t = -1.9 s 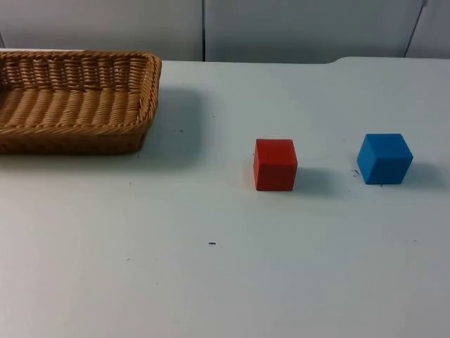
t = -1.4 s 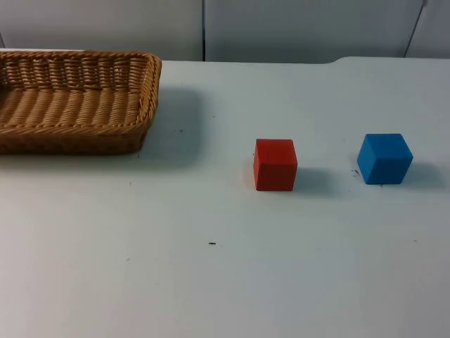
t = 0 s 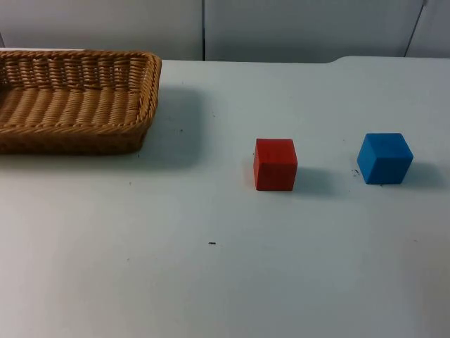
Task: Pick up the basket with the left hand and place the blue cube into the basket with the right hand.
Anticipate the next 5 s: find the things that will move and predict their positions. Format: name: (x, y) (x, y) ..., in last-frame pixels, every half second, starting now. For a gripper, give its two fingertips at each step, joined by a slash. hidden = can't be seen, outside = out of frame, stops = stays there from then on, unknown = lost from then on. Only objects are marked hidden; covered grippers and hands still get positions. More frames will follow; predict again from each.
brown wicker basket: (72, 101) (72, 101) (72, 101) (72, 101) (79, 94) (91, 45) (112, 19) (115, 84) (116, 134) (126, 147) (127, 154)
robot's left gripper: outside outside/(17, 54) (9, 152)/(38, 96) (39, 153)/(60, 99) (45, 130)/(48, 120) (51, 106)/(53, 99) (15, 31)/(17, 22) (22, 83)/(30, 77) (27, 154)/(35, 151) (46, 132)/(54, 129) (53, 136)/(60, 133)
robot's right gripper: outside outside outside outside outside outside outside outside outside outside (414, 43)/outside

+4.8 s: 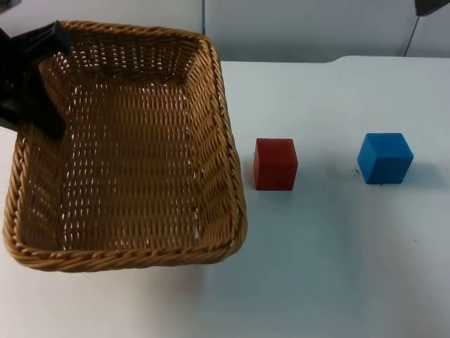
brown wicker basket: (127, 149) (126, 161) (125, 167) (125, 166) (125, 165) (125, 165) (127, 163) (127, 163) (132, 160) stops
blue cube: (385, 158) (385, 158) (385, 158) (385, 158) (386, 158) (411, 98) (393, 17) hidden (198, 46) (167, 87) (155, 119)
robot's left gripper: (53, 136)/(60, 132) (53, 137)/(60, 134) (56, 152)/(63, 149) (56, 151)/(64, 148) (57, 150)/(64, 148) (57, 150)/(64, 147) (59, 149)/(66, 146) (59, 149)/(66, 146) (63, 147)/(70, 144) stops
robot's right gripper: (440, 7)/outside (393, 93)/outside (371, 133)/(430, 139) (364, 144)/(414, 150) (369, 159)/(401, 163) (387, 110)/(421, 114) outside outside (186, 13)/(227, 7) (140, 87)/(177, 77) (128, 124)/(162, 113)

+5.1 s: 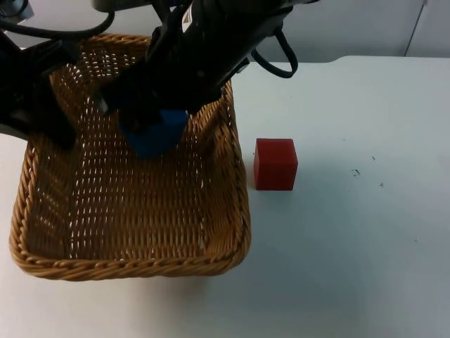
brown wicker basket: (132, 159) (133, 163) (134, 167) (141, 161) (146, 160) (144, 170) (144, 173) (144, 179) stops
blue cube: (153, 124) (153, 131) (153, 137) (158, 135) (162, 136) (162, 147) (160, 149) (161, 154) stops
robot's left gripper: (64, 146)/(71, 143) (64, 145)/(71, 142) (66, 150)/(73, 147) (81, 145)/(87, 142) (86, 150)/(92, 147) (87, 159)/(93, 156) (88, 166)/(94, 164) (78, 168)/(103, 159) (64, 165)/(101, 149) outside/(39, 93) outside
robot's right gripper: (128, 126)/(162, 115) (119, 129)/(169, 112) (125, 44)/(181, 28) (156, 14)/outside (254, 7)/outside outside outside outside outside outside outside

